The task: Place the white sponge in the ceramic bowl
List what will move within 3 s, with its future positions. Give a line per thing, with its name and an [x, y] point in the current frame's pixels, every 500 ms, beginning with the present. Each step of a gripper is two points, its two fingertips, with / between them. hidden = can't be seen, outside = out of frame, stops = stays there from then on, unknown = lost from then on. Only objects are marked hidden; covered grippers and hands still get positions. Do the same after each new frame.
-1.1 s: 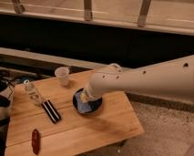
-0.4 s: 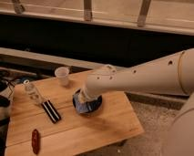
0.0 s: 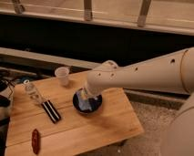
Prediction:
pale blue-white sponge: [83, 100] [85, 94] [85, 97] [87, 97] [89, 100] [89, 103] [89, 103]
robot's right gripper: [85, 98]/[87, 97] [88, 91]/[90, 90] [83, 95]/[94, 90] [83, 94]/[97, 87] [82, 96]/[96, 89] [79, 98]/[101, 88] [80, 98]/[101, 87]

